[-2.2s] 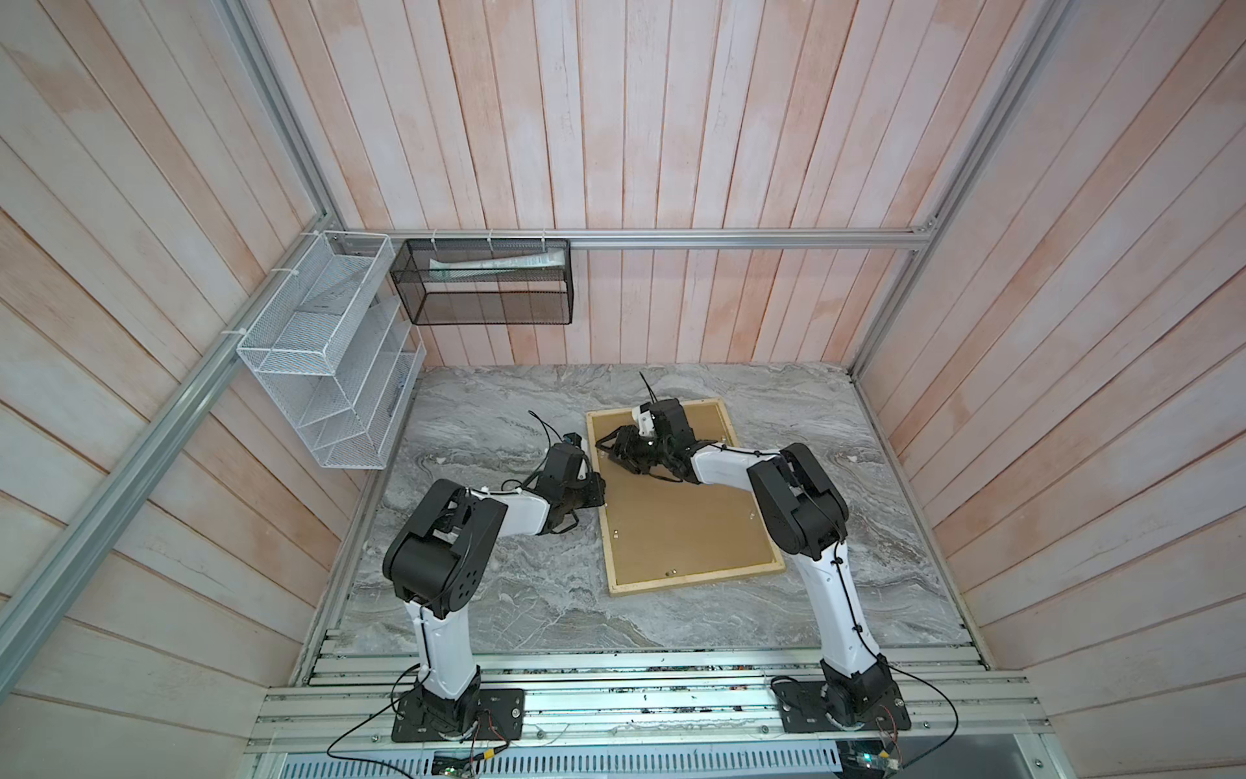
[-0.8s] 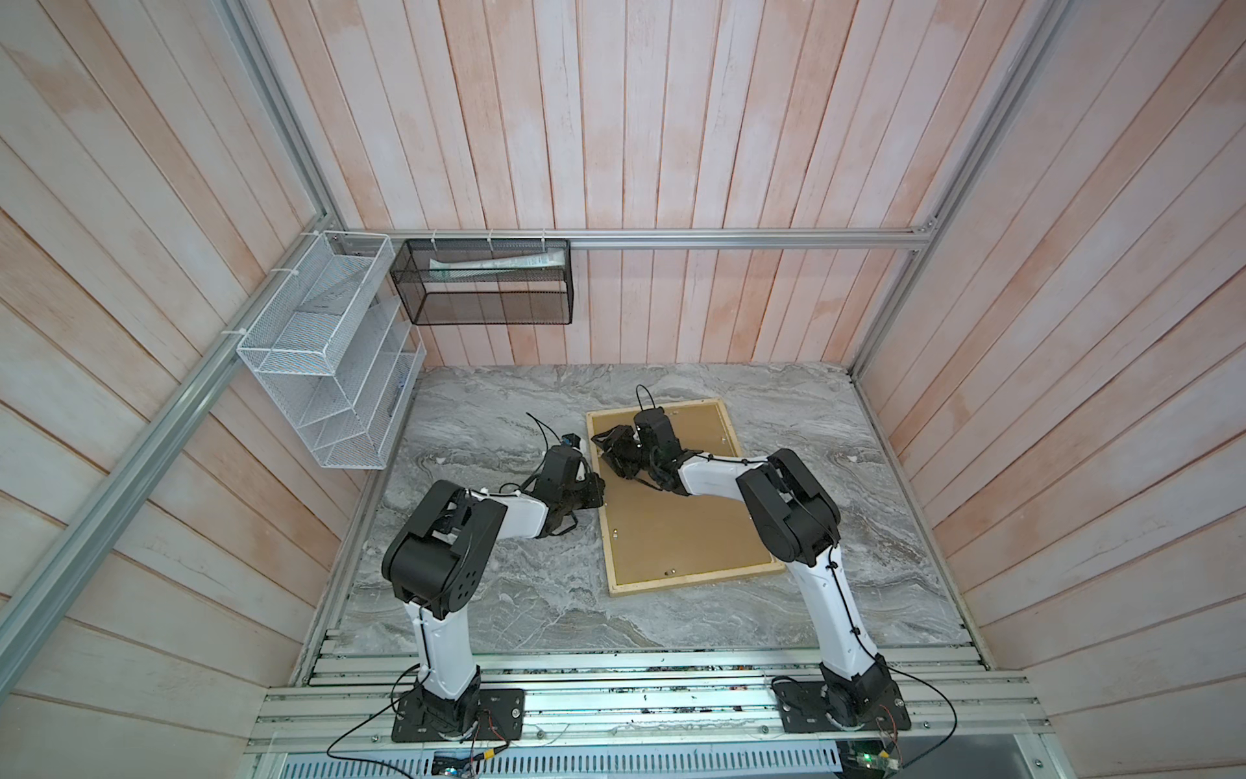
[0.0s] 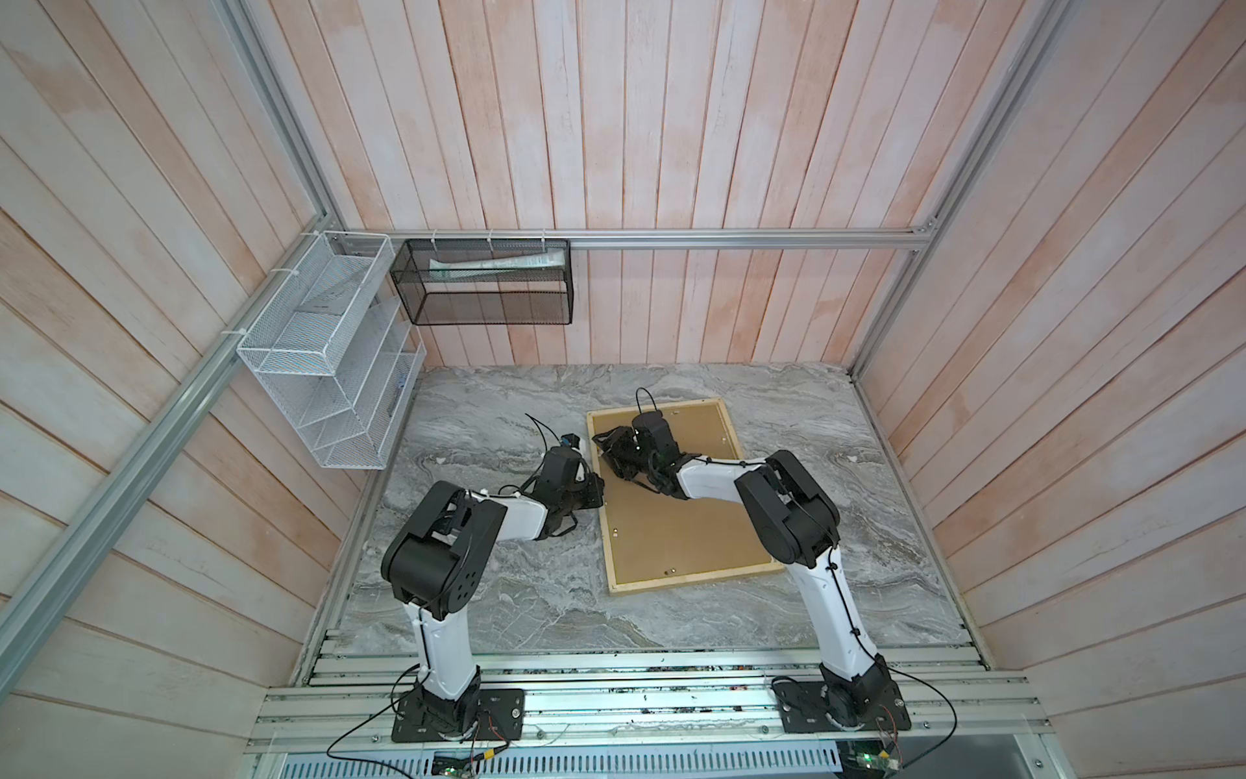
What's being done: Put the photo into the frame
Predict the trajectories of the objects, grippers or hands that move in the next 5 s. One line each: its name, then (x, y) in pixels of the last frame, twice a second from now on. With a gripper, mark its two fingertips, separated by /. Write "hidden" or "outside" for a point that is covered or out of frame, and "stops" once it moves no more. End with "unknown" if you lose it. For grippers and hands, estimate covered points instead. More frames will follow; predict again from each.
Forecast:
robot's left gripper: (597, 485)/(605, 484) (597, 490)/(610, 488) (602, 483)/(610, 483) (614, 476)/(624, 478) (609, 478)/(623, 479) (608, 482)/(622, 482) (613, 483)/(626, 483) (614, 484)/(625, 484) (608, 486)/(623, 485) (606, 468)/(622, 467) (606, 465)/(621, 464)
robot's right gripper: (594, 438)/(602, 454) (596, 439)/(604, 454) (637, 428)/(647, 440) (680, 430)/(691, 439) (660, 434)/(667, 437) (636, 446)/(641, 447) (625, 442)/(632, 443) (622, 440)/(628, 440) (621, 440)/(627, 440) (683, 441)/(695, 442) (729, 451)/(747, 451)

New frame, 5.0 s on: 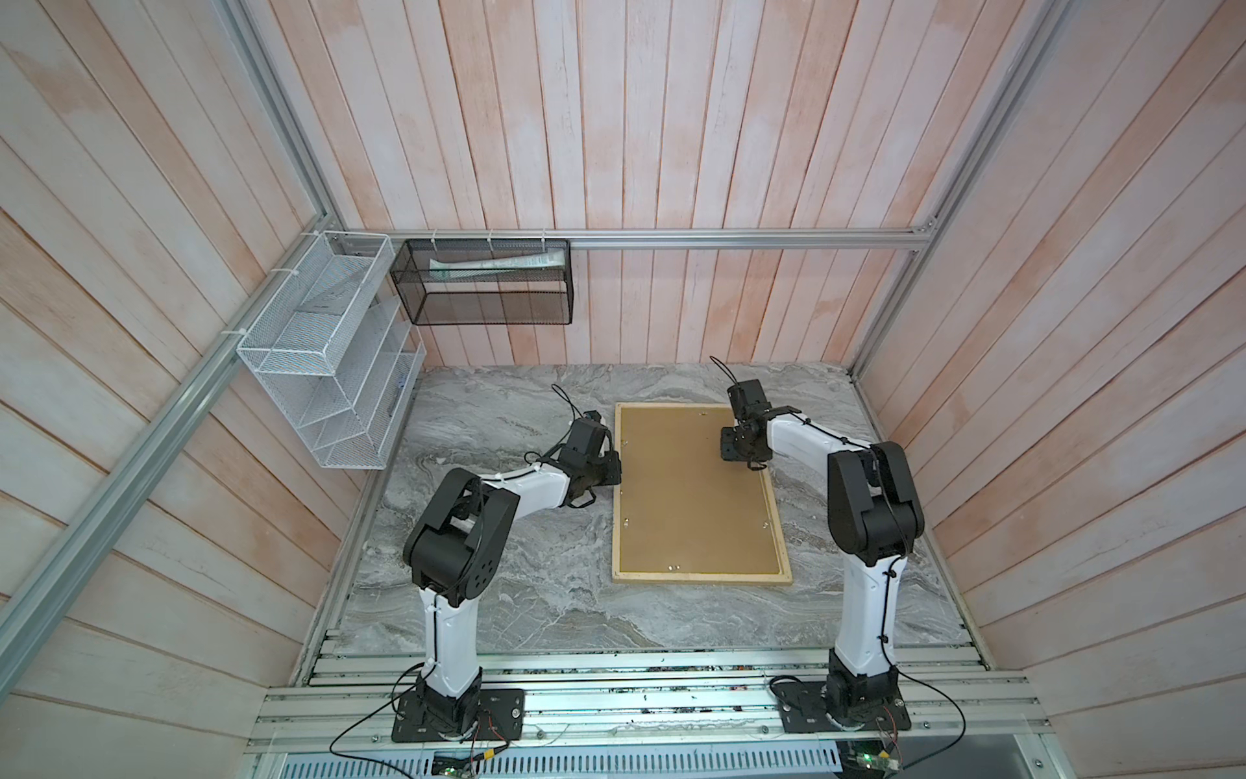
robot's right gripper: (729, 451)/(747, 451) (744, 447)/(767, 448) (748, 438)/(771, 441) (748, 443)/(768, 447) (750, 445)/(767, 447) (752, 446)/(765, 447) (751, 445)/(771, 447) (709, 423)/(722, 426) (640, 450)/(649, 454) (623, 440)/(633, 446) (620, 434)/(629, 443)

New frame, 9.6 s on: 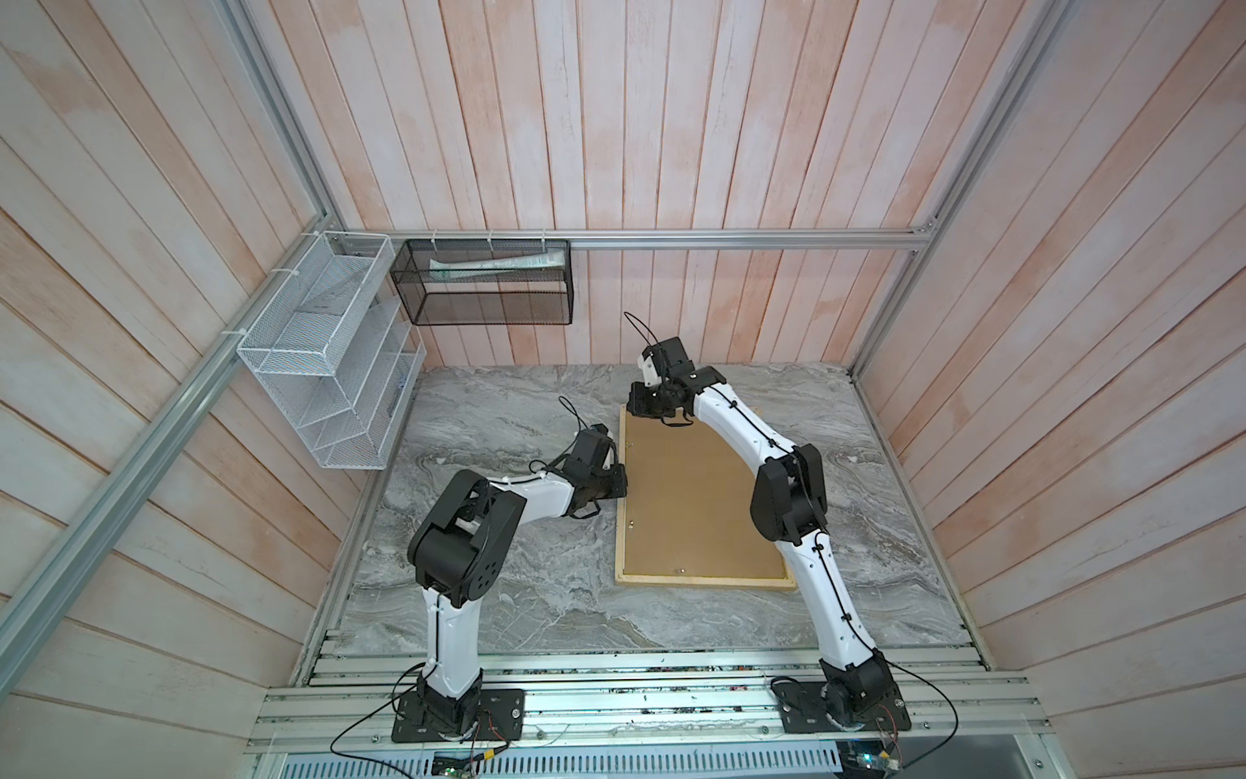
robot's right gripper: (626, 407)/(632, 408) (632, 444)/(638, 443) stops

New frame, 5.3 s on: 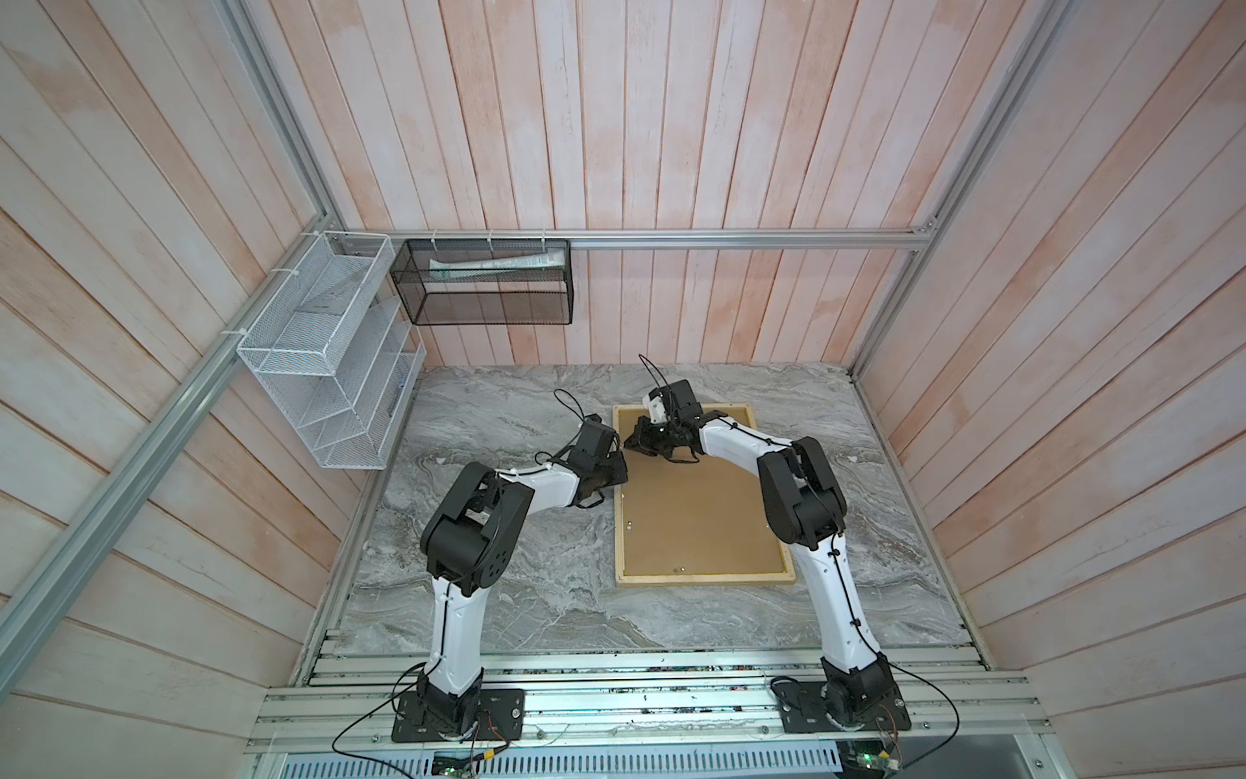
robot's left gripper: (615, 468)/(622, 467) (613, 469)/(619, 468) (613, 468)/(619, 467) (608, 466)/(615, 465) (603, 467)/(610, 467) (604, 479)/(618, 479) (605, 475)/(613, 475) (609, 468)/(615, 469) (604, 472)/(618, 474) (593, 505)/(611, 506) (596, 536)/(613, 538)
robot's right gripper: (624, 446)/(624, 446) (621, 448)/(621, 448) (619, 445)/(620, 446) (616, 443)/(616, 444) (628, 447)/(636, 451) (642, 438)/(646, 439) (635, 445)/(638, 446) (623, 441)/(627, 442) (624, 439)/(627, 441) (631, 448)/(635, 449) (627, 495)/(631, 495)

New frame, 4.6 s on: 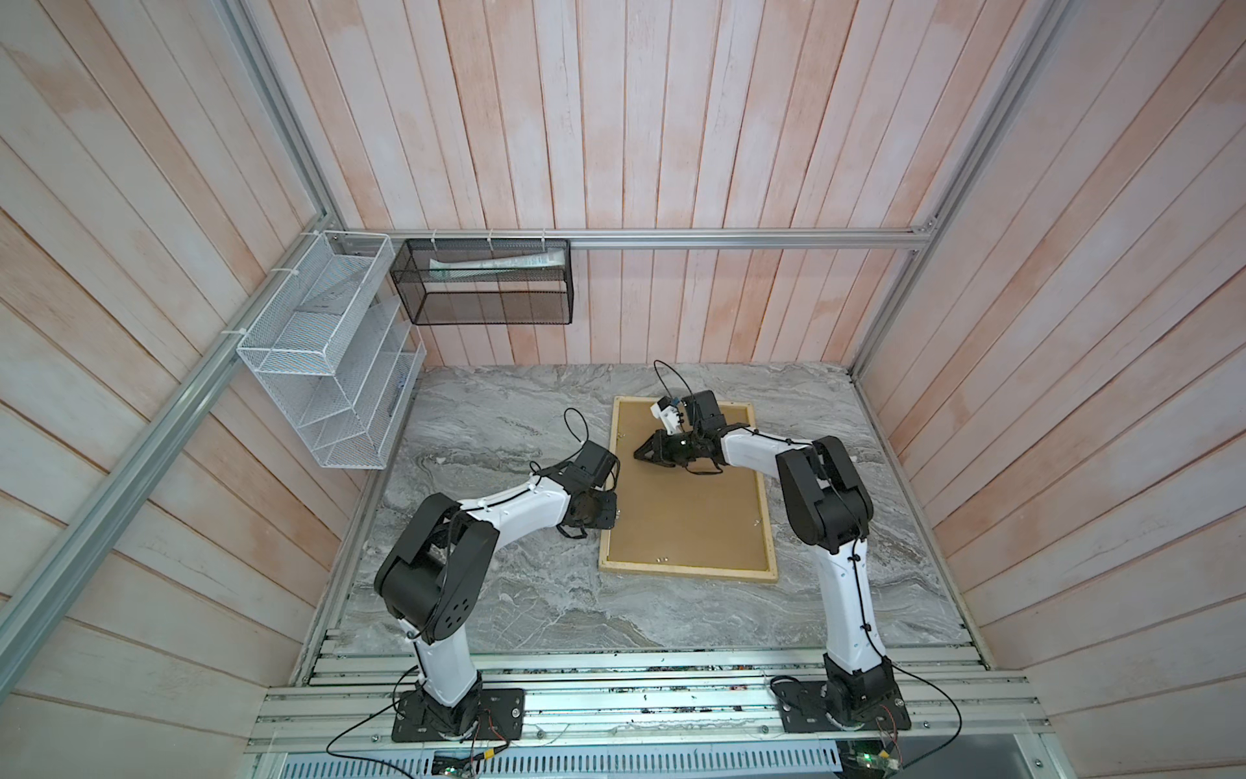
robot's left gripper: (592, 515)/(610, 517) (597, 538)/(613, 539) (601, 538)/(611, 539) (602, 539)/(611, 539) (602, 539)/(610, 539) stops
robot's right gripper: (634, 455)/(638, 456) (620, 506)/(624, 507) (617, 513)/(620, 513) (613, 513)/(617, 514) (615, 513)/(617, 514) (616, 514)/(616, 514) (611, 516)/(617, 516) (609, 516)/(618, 515) (616, 514)/(616, 514) (617, 519)/(617, 519) (628, 506)/(628, 506)

